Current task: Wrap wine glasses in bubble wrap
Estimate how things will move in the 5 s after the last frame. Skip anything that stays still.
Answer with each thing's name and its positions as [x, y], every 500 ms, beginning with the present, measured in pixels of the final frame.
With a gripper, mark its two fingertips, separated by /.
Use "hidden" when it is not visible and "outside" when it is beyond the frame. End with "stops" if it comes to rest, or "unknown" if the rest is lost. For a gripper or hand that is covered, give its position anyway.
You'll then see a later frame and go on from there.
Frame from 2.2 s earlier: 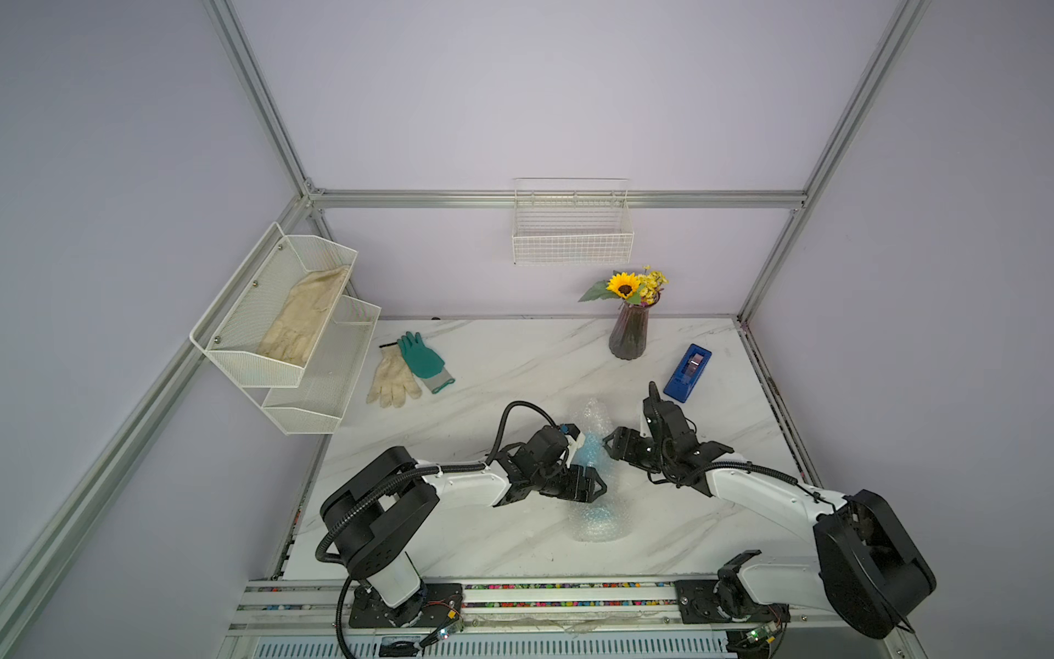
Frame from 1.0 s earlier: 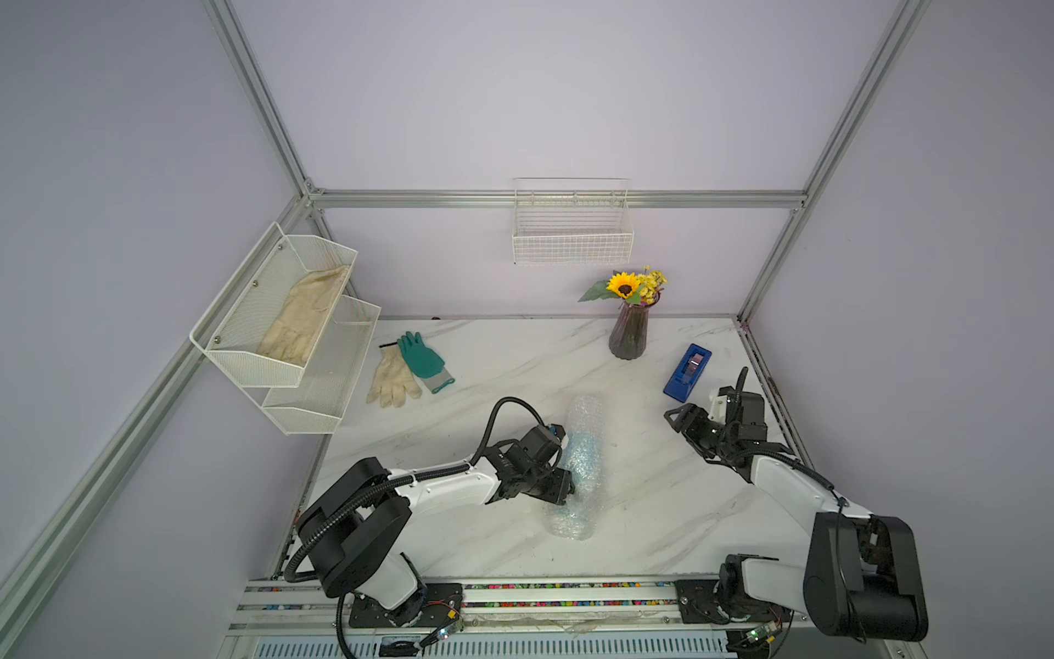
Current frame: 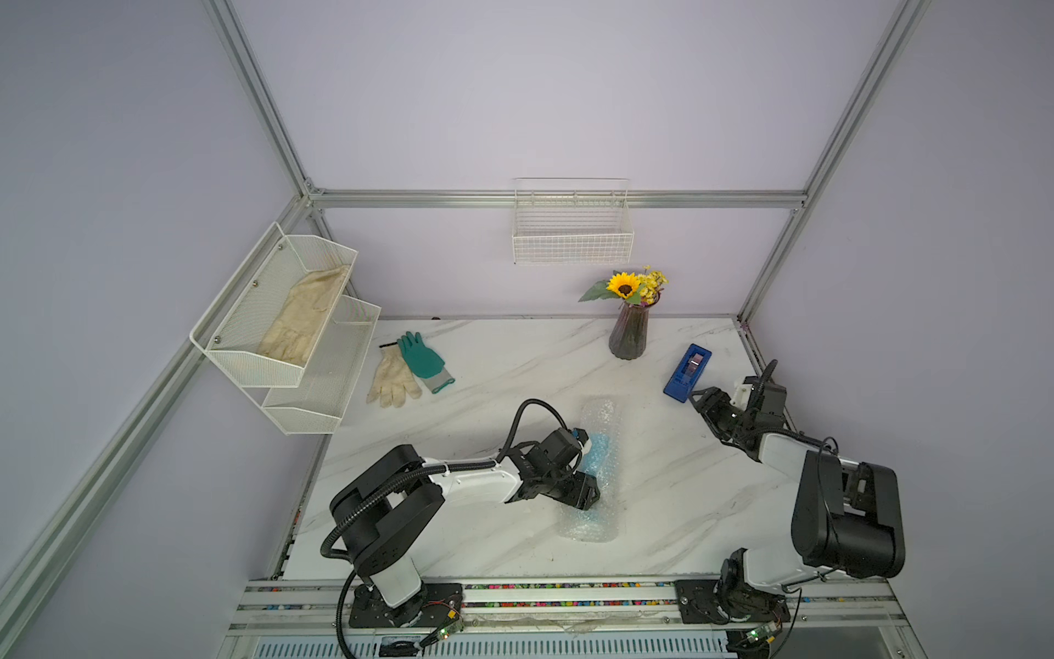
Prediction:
robot's right gripper: [690, 394]/[703, 411] [691, 369]/[699, 381] [688, 366]/[694, 377] [685, 366]/[690, 377] [685, 365]/[688, 372] [688, 366]/[688, 368] [688, 373]/[688, 374] [673, 389]/[673, 390] [673, 397]/[673, 398] [676, 399]/[676, 400] [679, 411]/[679, 412]

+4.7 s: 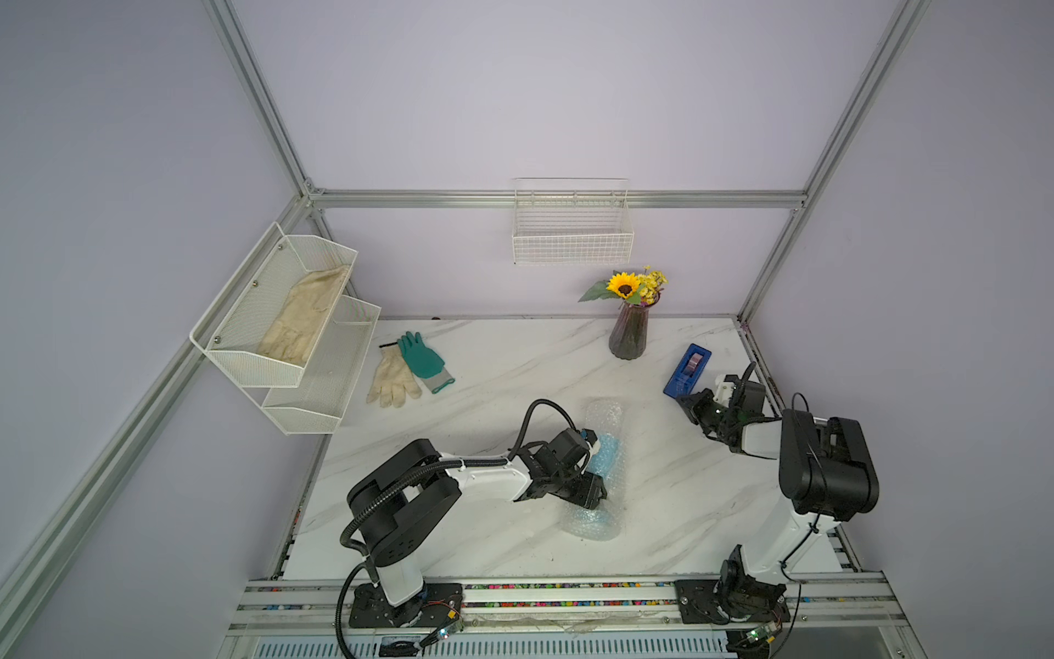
blue wine glass: [599, 478] [599, 478] [585, 473] [575, 471] stops
clear bubble wrap sheet: [596, 471] [596, 471] [586, 467] [579, 465] stops
robot's left gripper: [585, 490]/[605, 497] [585, 490]/[606, 497] [580, 487]/[598, 495] [561, 474]/[578, 482] stops
robot's right gripper: [678, 399]/[679, 400] [675, 412]/[676, 413] [635, 412]/[635, 412] [604, 441]/[604, 441] [598, 462]/[599, 461] [597, 461]/[597, 461] [594, 456]/[595, 456] [592, 450]/[592, 449] [592, 444]/[595, 442] [596, 426]/[600, 424] [598, 449]/[599, 448]

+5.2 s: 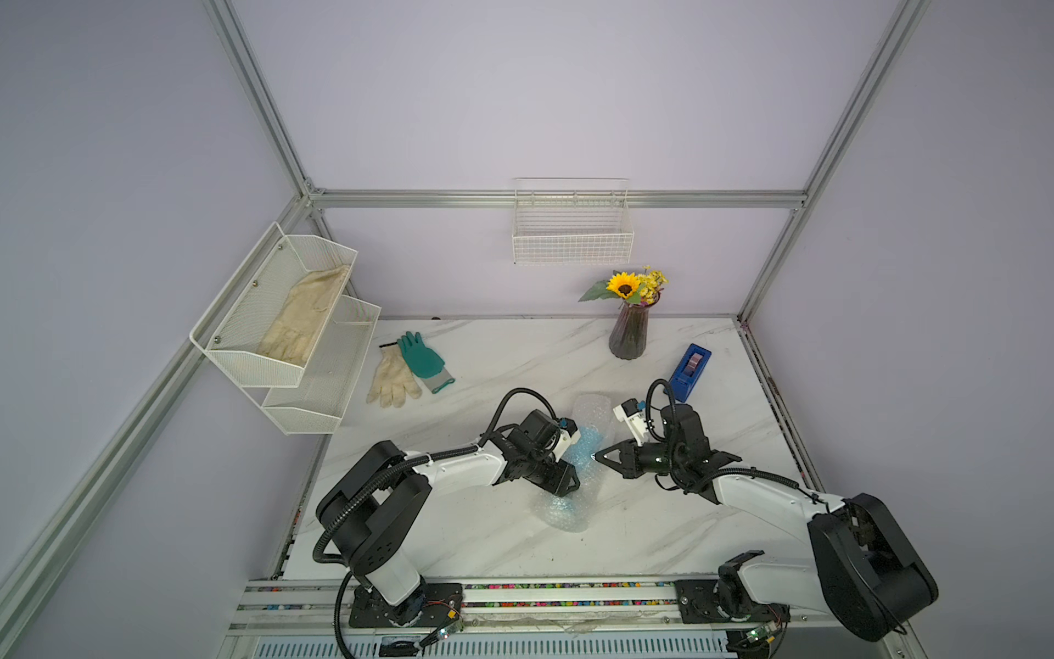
robot's right gripper: [596, 458]/[597, 457] [594, 458]/[595, 458] [597, 453]/[601, 453] [597, 447]/[603, 447] [597, 440]/[603, 440] [596, 443]/[602, 443] [614, 423]/[619, 423] [615, 435]/[622, 435] [589, 440]/[595, 441] stops

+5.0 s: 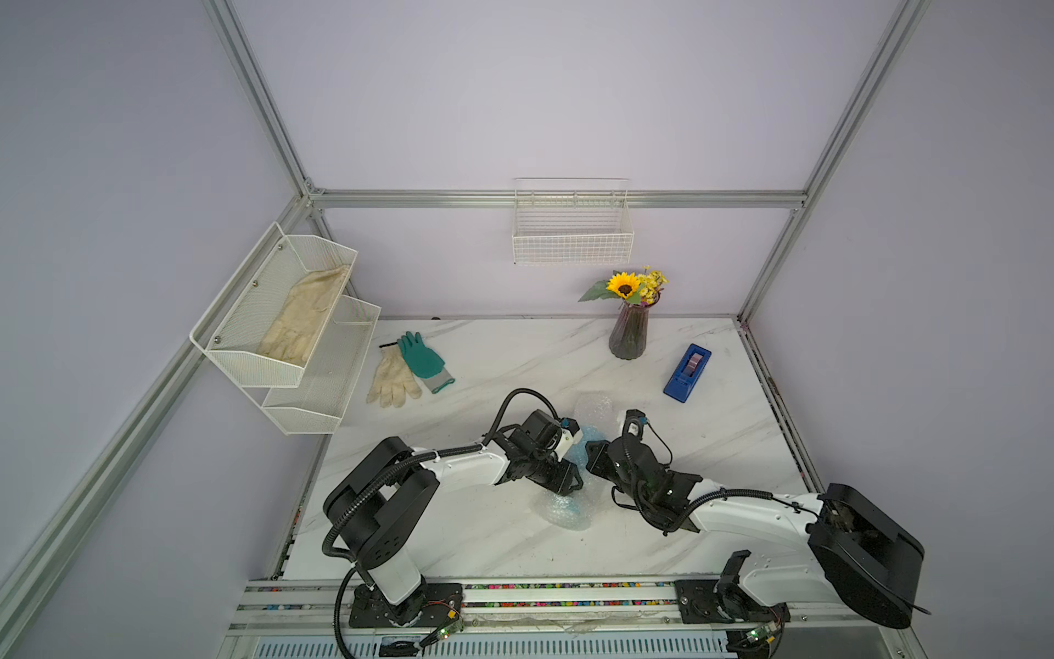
robot's left gripper: [570, 480]/[582, 486] [570, 480]/[582, 486] [570, 480]/[582, 485] [571, 480]/[583, 485] [571, 480]/[583, 485] [571, 480]/[583, 485] [571, 480]/[583, 485] [572, 479]/[584, 484] [564, 476]/[586, 484] [551, 467]/[585, 480] [559, 423]/[596, 429]
robot's right gripper: [587, 444]/[591, 446] [582, 443]/[592, 449] [584, 429]/[594, 437] [597, 419]/[605, 425] [600, 443]/[605, 446] [597, 448]/[603, 452] [590, 440]/[602, 446] [577, 441]/[600, 449] [579, 436]/[605, 443] [603, 410]/[625, 419] [615, 426]/[633, 436]

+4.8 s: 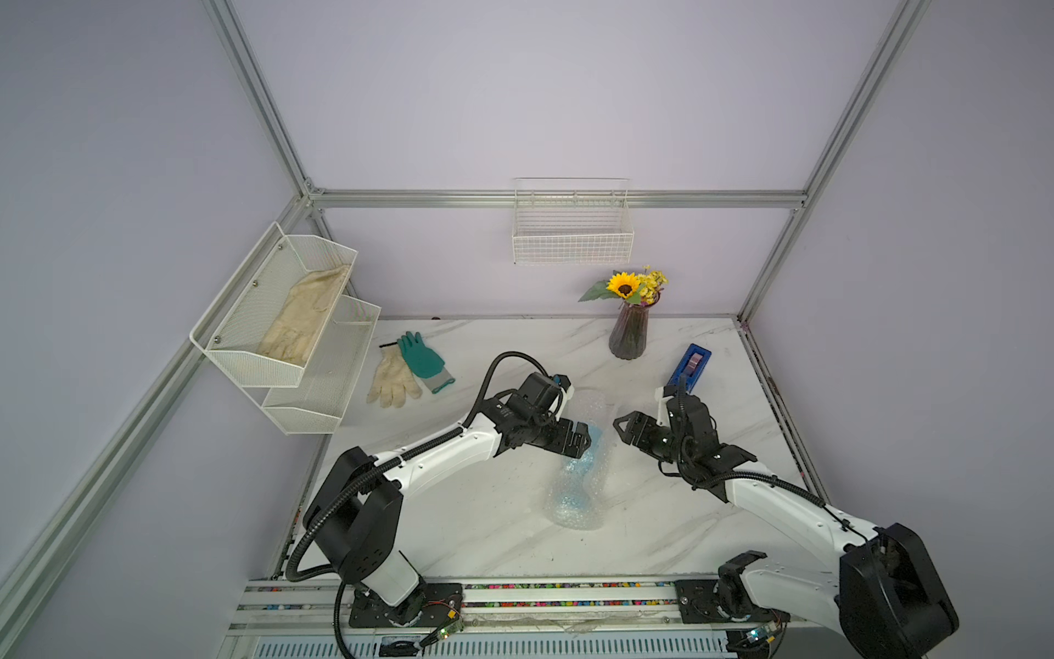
blue wine glass: [580, 468] [580, 469] [581, 470] [581, 470] [580, 466] [578, 439] [579, 427] [581, 439] [580, 449] stops
clear bubble wrap sheet: [580, 461] [581, 463] [582, 464] [583, 464] [582, 459] [581, 429] [584, 416] [584, 429] [580, 440] [582, 445] [589, 443]
robot's left gripper: [553, 434]/[589, 443] [562, 440]/[598, 444] [567, 441]/[603, 445] [566, 442]/[602, 445] [572, 436]/[599, 438] [569, 412]/[594, 419] [570, 397]/[593, 416] [576, 425]/[596, 449] [572, 433]/[592, 457] [571, 435]/[591, 460] [559, 429]/[584, 460]
robot's right gripper: [614, 423]/[635, 434] [613, 428]/[628, 438] [606, 430]/[617, 438] [604, 428]/[614, 435] [605, 421]/[615, 427] [636, 375]/[644, 381] [634, 359]/[643, 365] [606, 398]/[616, 400] [581, 423]/[586, 423] [579, 435]/[582, 435] [584, 424]/[586, 424]

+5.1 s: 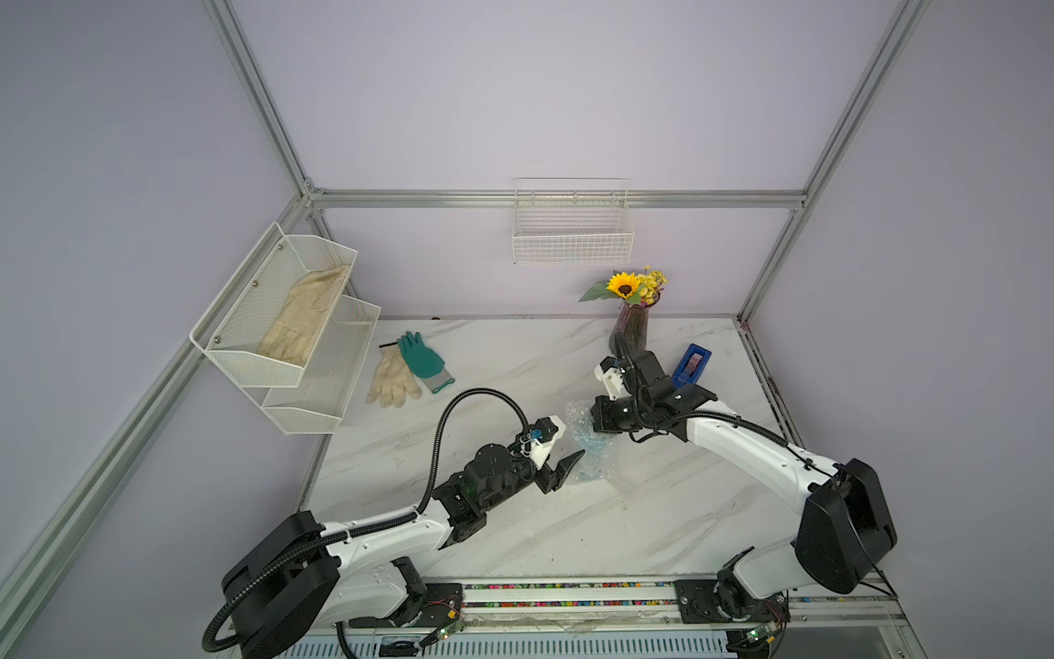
robot's left gripper: [562, 427]/[584, 451] [580, 427]/[590, 439] [581, 422]/[591, 434] [577, 422]/[588, 433] [577, 422]/[588, 433] [576, 421]/[587, 432] [566, 409]/[581, 423] [572, 405]/[585, 417] stops
robot's right gripper: [584, 421]/[585, 422] [581, 419]/[585, 420] [587, 410]/[595, 412] [603, 386]/[607, 387] [584, 412]/[588, 413] [583, 414]/[585, 414] [589, 433]/[591, 433] [584, 431]/[589, 431] [593, 401]/[599, 401] [591, 391]/[597, 392] [596, 424]/[597, 424]

